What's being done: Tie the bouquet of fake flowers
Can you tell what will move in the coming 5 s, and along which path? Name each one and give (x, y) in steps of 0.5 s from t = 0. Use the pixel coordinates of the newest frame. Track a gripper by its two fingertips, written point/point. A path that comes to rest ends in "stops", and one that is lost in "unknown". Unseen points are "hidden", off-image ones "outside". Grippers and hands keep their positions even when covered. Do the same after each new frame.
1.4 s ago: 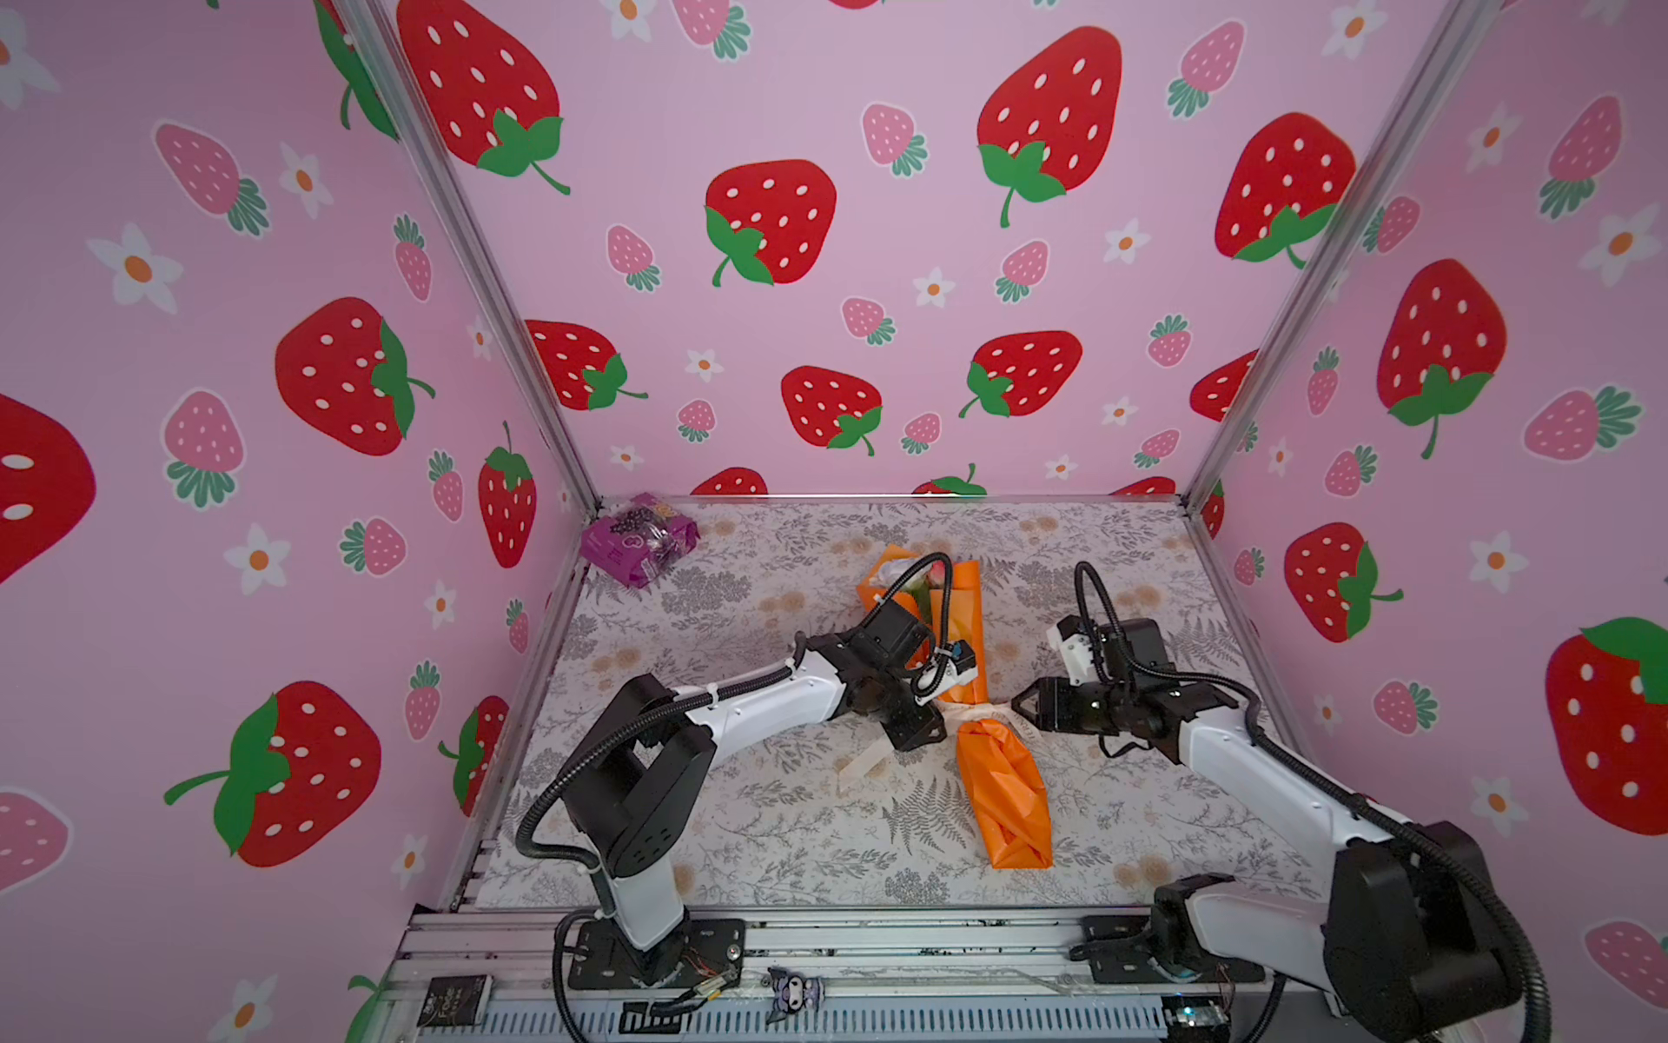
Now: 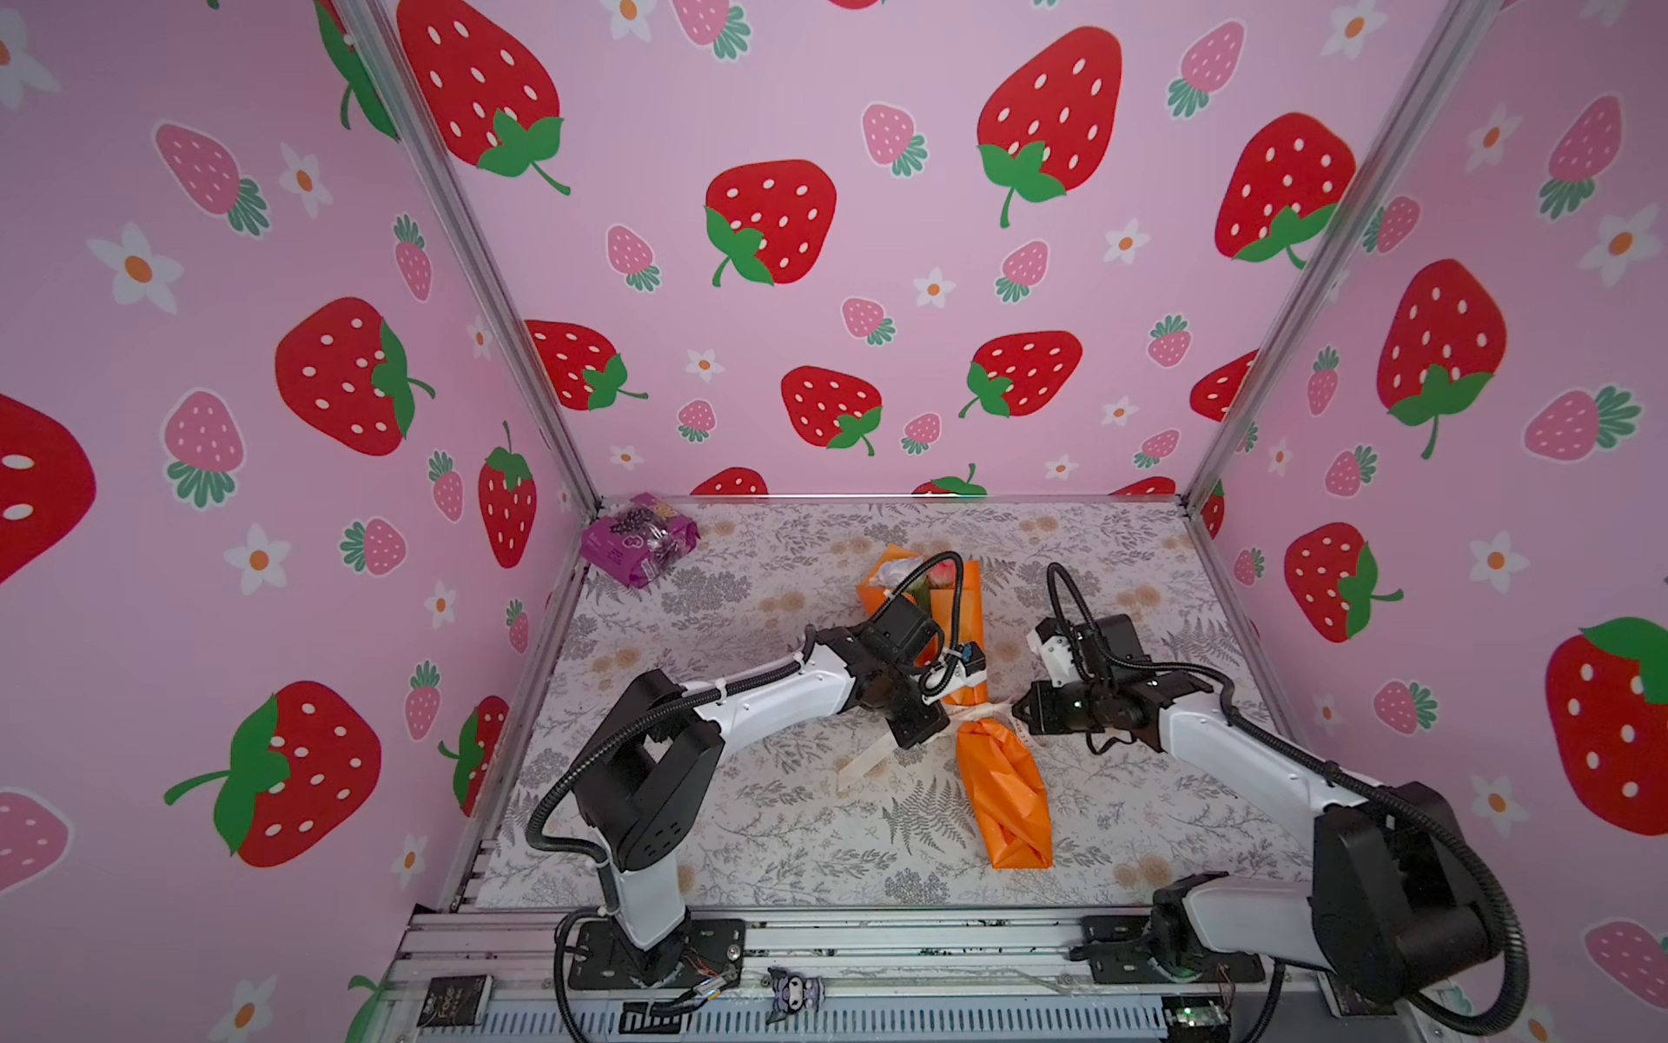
orange-wrapped flower bouquet: (964, 699) (970, 699) (971, 699) (967, 699) (953, 697) (920, 702) stops
cream ribbon: (941, 727) (946, 725) (945, 725) (941, 727) (936, 723) (917, 723) stops
left gripper: (951, 720)/(943, 730) (938, 720)/(930, 730) (924, 720)/(916, 730) (906, 718)/(898, 727) (893, 709)/(886, 720) (870, 706)/(862, 716) (867, 713)/(859, 721) (868, 714)/(860, 722) (864, 709)/(857, 718) (860, 701)/(852, 712) (887, 703)/(881, 714)
right gripper: (1011, 701)/(1014, 714) (1022, 710)/(1025, 720) (1024, 712)/(1026, 723) (1022, 714)/(1024, 725) (1033, 716)/(1035, 726) (1047, 717)/(1050, 729) (977, 721)/(982, 732) (957, 733)/(962, 743) (965, 734)/(970, 745) (975, 733)/(980, 743) (961, 720)/(966, 731)

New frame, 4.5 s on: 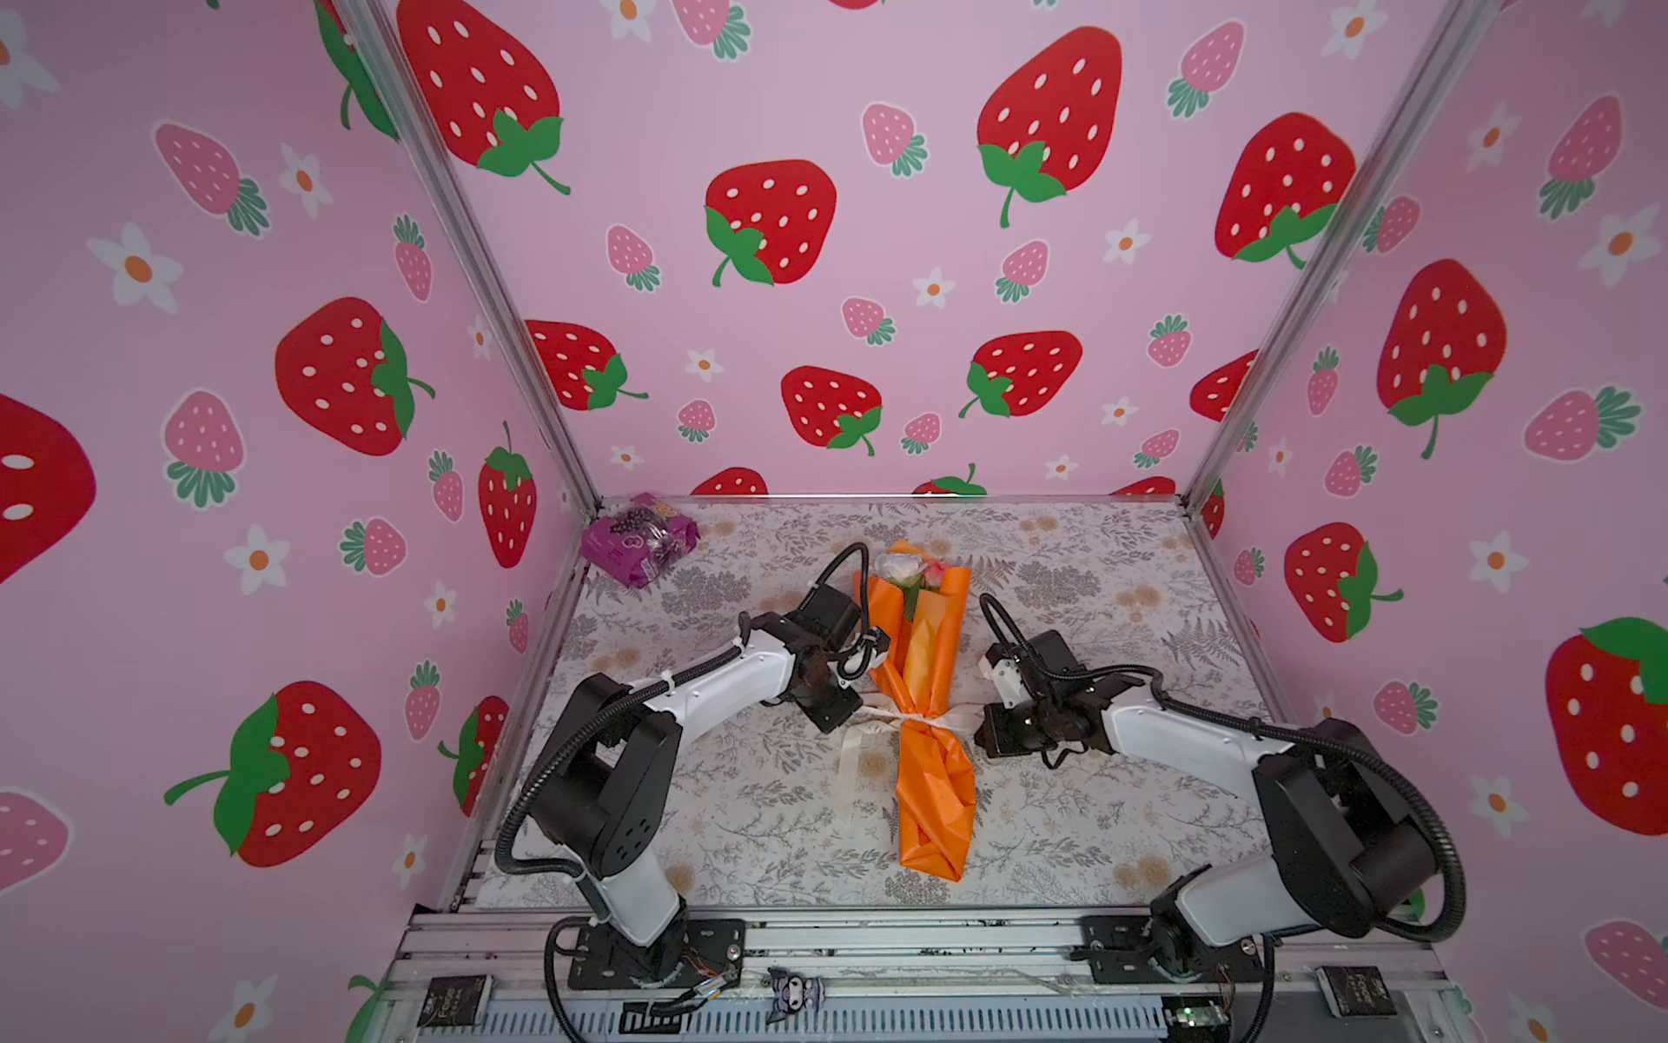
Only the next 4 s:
left gripper: (860, 701)/(852, 712) (887, 703)/(881, 714) (915, 704)/(909, 717) (910, 723)/(904, 734) (908, 724)/(903, 735) (909, 719)/(904, 732) (898, 703)/(892, 722) (880, 680)/(872, 708) (761, 644)/(766, 691)
right gripper: (975, 733)/(980, 743) (961, 720)/(966, 731) (946, 707)/(951, 719) (937, 708)/(942, 719) (926, 689)/(931, 700) (914, 664)/(919, 675) (953, 634)/(956, 659) (1025, 599)/(1025, 650) (1126, 668)/(1115, 709)

